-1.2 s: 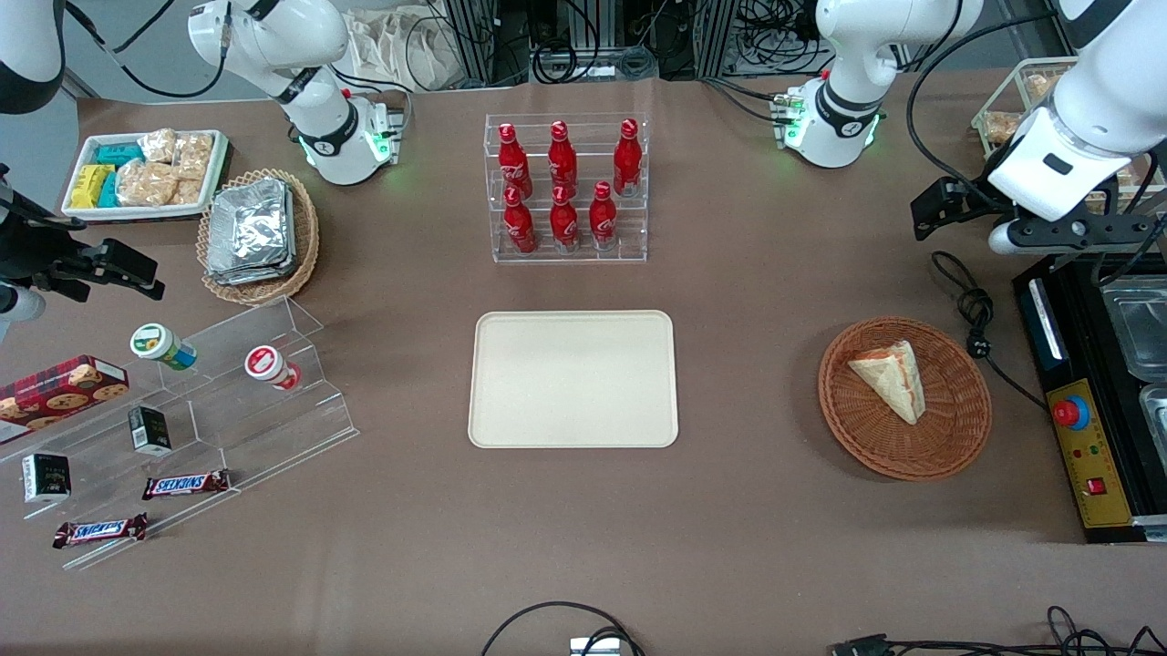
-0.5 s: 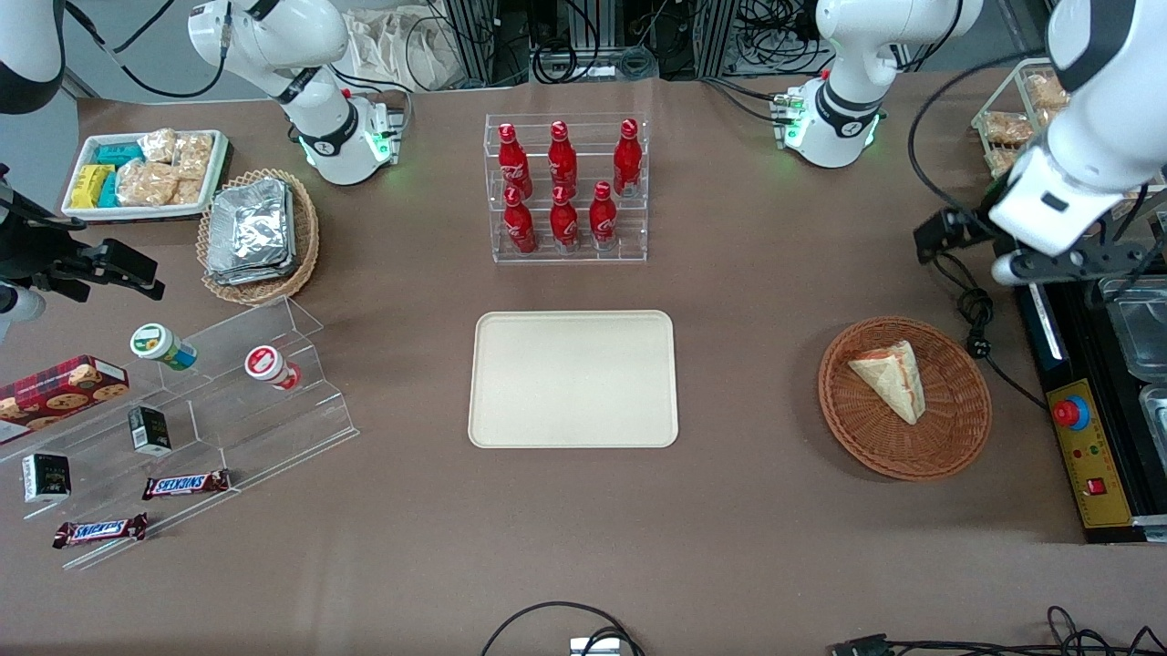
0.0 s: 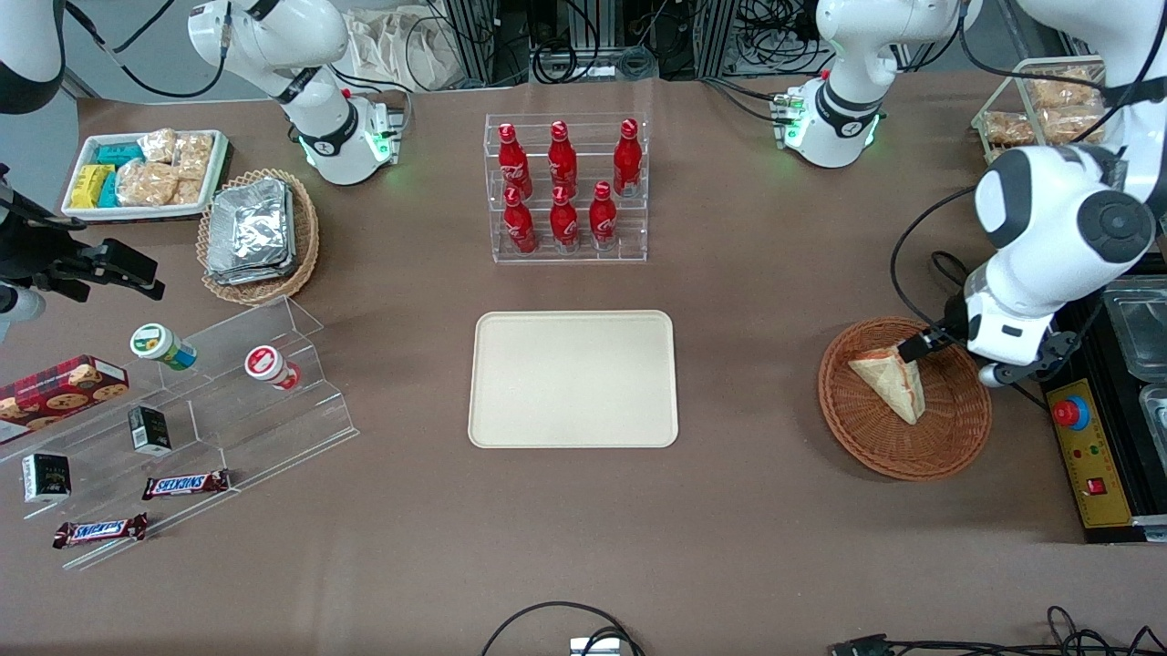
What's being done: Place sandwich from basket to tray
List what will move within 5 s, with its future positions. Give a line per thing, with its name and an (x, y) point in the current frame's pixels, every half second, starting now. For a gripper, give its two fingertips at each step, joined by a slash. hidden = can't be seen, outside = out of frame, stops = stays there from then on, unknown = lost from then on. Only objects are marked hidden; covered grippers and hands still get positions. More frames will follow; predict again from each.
triangular sandwich: (890, 379) (890, 379) (890, 379) (890, 379) (841, 373) (791, 367) (702, 370) (663, 383) (651, 385) stops
gripper: (906, 357)/(952, 333) (887, 381)/(928, 356) (873, 381)/(908, 356) (879, 377)/(894, 366) (922, 371)/(935, 366) (812, 336)/(826, 337) (689, 340)/(701, 340) (657, 363)/(667, 363) (648, 367)/(657, 367) (634, 370)/(674, 371) (645, 385)/(698, 385)

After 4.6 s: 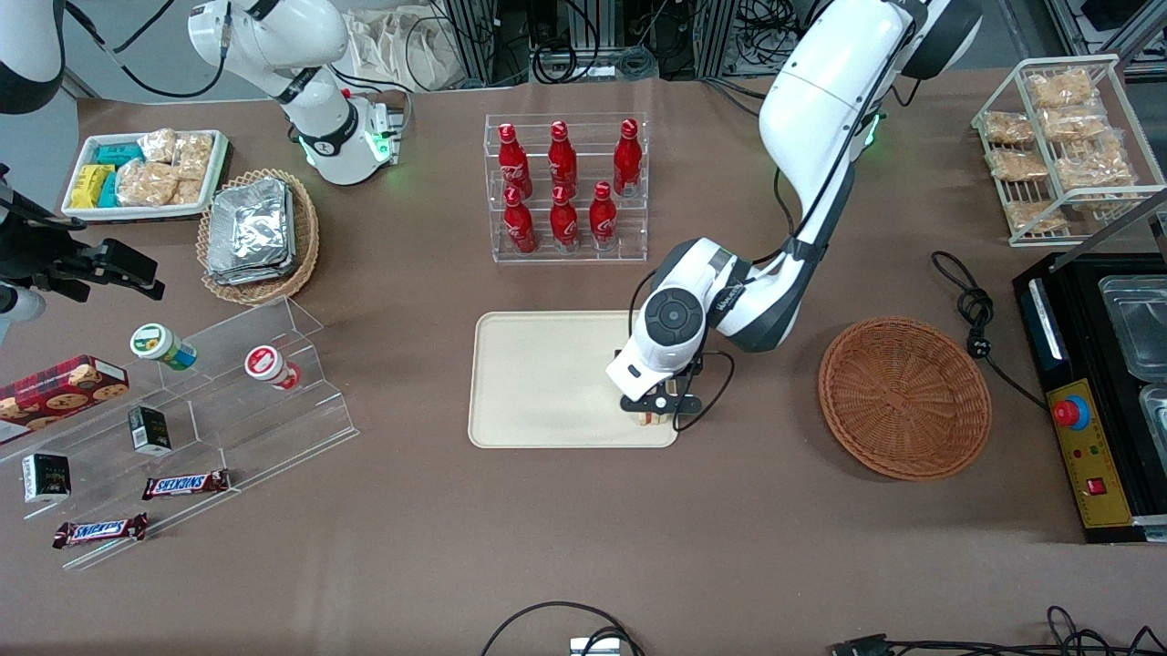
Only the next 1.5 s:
gripper: (633, 372)/(677, 373) (654, 389)/(708, 388) (815, 369)/(881, 359) (937, 299)/(1005, 286)

